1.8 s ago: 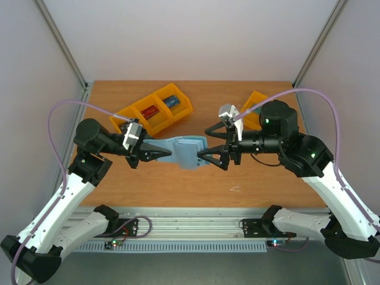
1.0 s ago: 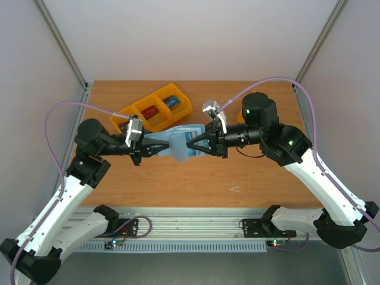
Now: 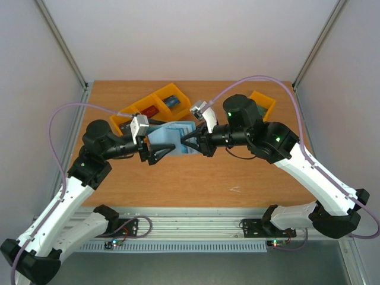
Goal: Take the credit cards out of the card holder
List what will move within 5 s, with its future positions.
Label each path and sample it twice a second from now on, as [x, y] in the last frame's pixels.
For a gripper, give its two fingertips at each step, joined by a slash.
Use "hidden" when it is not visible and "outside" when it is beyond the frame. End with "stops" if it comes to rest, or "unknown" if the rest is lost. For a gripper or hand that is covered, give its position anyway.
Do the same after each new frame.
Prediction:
light blue card holder: [171, 138] [193, 134] [204, 139] [185, 146] [177, 145] [175, 145] [174, 145] [173, 145] [175, 143] [177, 142] [184, 138]
blue credit card: [186, 138] [195, 134] hidden [179, 149] [177, 148] [176, 147] [178, 146] [178, 145] [175, 145] stops
robot's left gripper: [167, 124]/[174, 146] [140, 117]/[158, 128] [172, 135]/[174, 143] [173, 141]/[174, 148] [168, 148]/[169, 154] [171, 145]/[171, 147] [171, 145]/[171, 145] [169, 144]/[169, 144] [167, 143]/[167, 143] [167, 142]/[167, 142] [171, 144]/[171, 145]
robot's right gripper: [181, 141]/[182, 139] [208, 131]/[210, 129] [206, 140]/[207, 139] [183, 149]/[184, 148] [180, 147]/[181, 146] [179, 147]/[179, 146] [180, 146]/[181, 144] [184, 146]/[186, 143] [191, 141]/[192, 140] [194, 139]/[194, 139] [189, 140]/[189, 140]

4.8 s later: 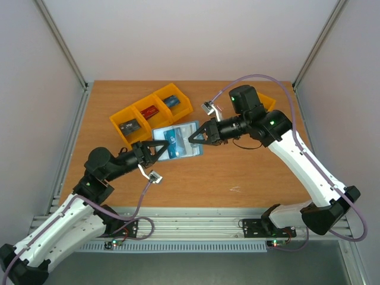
light blue card holder: [178, 141] [198, 129] [220, 118] [231, 114] [237, 108] [239, 105] [239, 105] [240, 106] [240, 105] [238, 102] [211, 111]
blue credit card: [173, 144] [173, 141] [172, 135] hidden [183, 101] hidden hidden hidden hidden hidden hidden
robot's left gripper: [169, 143]/[169, 144] [170, 144]/[170, 144] [168, 140]/[168, 140] [171, 114]/[171, 114] [181, 92]/[181, 92] [173, 95]/[173, 95] [171, 95]/[171, 95] [171, 98]/[171, 100] [172, 95]/[175, 102] [178, 74]/[187, 90] [182, 110]/[189, 128]
robot's right gripper: [190, 141]/[190, 141] [189, 139]/[189, 139] [233, 121]/[233, 121] [240, 117]/[241, 117] [248, 109]/[248, 109] [249, 108]/[249, 108] [249, 106]/[249, 106] [249, 108]/[249, 108] [249, 107]/[250, 108] [248, 105]/[249, 105] [218, 115]/[218, 114]

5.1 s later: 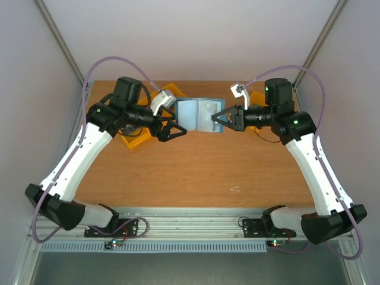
light blue card holder: [199, 115] [185, 126] stops
robot's left gripper: [177, 117]/[186, 133] [176, 130]/[178, 144] [181, 131]/[181, 132] [179, 137]/[179, 137] [179, 138]/[179, 139] [179, 138]/[179, 138] [177, 121]/[181, 142] [178, 128]/[178, 128] stops
robot's right gripper: [212, 118]/[213, 118] [198, 129]/[198, 128] [202, 137]/[203, 122] [203, 121]/[207, 110] [199, 126]/[203, 114] [187, 128]/[189, 120] [185, 122]/[186, 121] [185, 124]/[186, 120] [200, 126]/[205, 113] [201, 131]/[207, 117] [193, 132]/[198, 116]

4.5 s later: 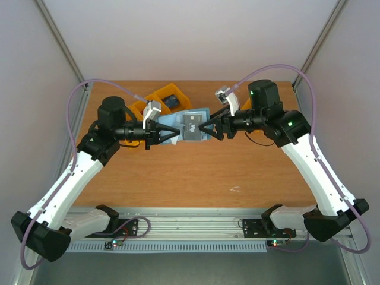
light blue card holder: [183, 126] [183, 126] [183, 126] [183, 126] [183, 126] [183, 126] [187, 124] [211, 112] [197, 123] [189, 131] [188, 134]
black credit card: [192, 127] [192, 127] [192, 128] [191, 128] [191, 128] [191, 128] [192, 126] [203, 113] [188, 125] [178, 134] [177, 137]
robot's left gripper: [179, 131]/[179, 131] [180, 130]/[180, 130] [180, 130]/[180, 130] [179, 130]/[179, 130] [179, 130]/[179, 130] [179, 130]/[179, 130] [179, 129]/[179, 130] [159, 111]/[172, 120] [166, 120]/[179, 132] [171, 124]/[181, 137] [181, 133]/[180, 138]
robot's right gripper: [201, 131]/[207, 117] [193, 132]/[198, 116] [207, 129]/[213, 113] [207, 135]/[210, 119] [202, 133]/[205, 119] [203, 131]/[206, 121] [194, 131]/[195, 124] [218, 114]/[219, 114] [211, 126]/[211, 126] [198, 135]/[198, 134] [199, 138]/[199, 138]

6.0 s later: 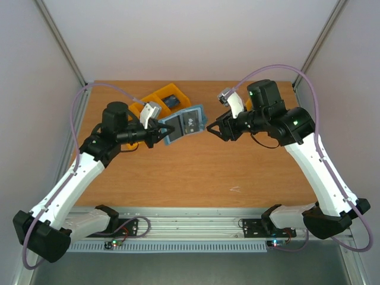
light blue card holder: [183, 124] [187, 125] [187, 124] [186, 124] [187, 122] [188, 122] [188, 121] [188, 122] [189, 122] [189, 124] [189, 140]
black credit card: [174, 128] [179, 129] [179, 129] [181, 128] [184, 127] [185, 127] [184, 127] [188, 126] [192, 126] [204, 123] [215, 120]
robot's left gripper: [173, 127]/[173, 128] [178, 128]/[179, 129] [179, 129]/[179, 129] [178, 128]/[178, 131] [178, 129]/[178, 131] [178, 130]/[178, 131] [178, 131]/[178, 131] [178, 129]/[178, 130] [178, 131]/[178, 131] [179, 133]/[179, 133] [178, 144]/[179, 144]
robot's right gripper: [209, 131]/[215, 119] [189, 134]/[191, 127] [189, 133]/[189, 130] [188, 134]/[188, 134] [193, 131]/[193, 131] [194, 130]/[195, 128] [193, 130]/[193, 129] [191, 130]/[191, 130] [197, 129]/[197, 129] [210, 126]/[210, 126] [223, 124]/[223, 124]

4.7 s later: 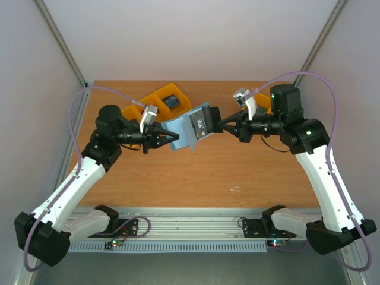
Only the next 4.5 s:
light blue card holder: [188, 126] [189, 150] [194, 157] stops
black credit card: [213, 120] [216, 120] [212, 123] [210, 121] [202, 122] [189, 129] [181, 141] [179, 140] [182, 130] [184, 123]
robot's left gripper: [178, 135]/[178, 136] [180, 154]/[180, 155] [188, 159]/[188, 159] [178, 153]/[187, 156] [182, 108]/[180, 130] [168, 106]/[170, 133] [169, 143]/[169, 150] [172, 131]/[172, 131] [172, 120]/[172, 120] [172, 115]/[172, 136]
robot's right gripper: [219, 124]/[219, 124] [223, 125]/[223, 125] [218, 128]/[218, 128] [216, 125]/[216, 125] [216, 121]/[216, 121] [196, 142]/[196, 142] [185, 147]/[185, 147] [195, 152]/[198, 129] [187, 129]/[187, 129] [194, 136]/[194, 136]

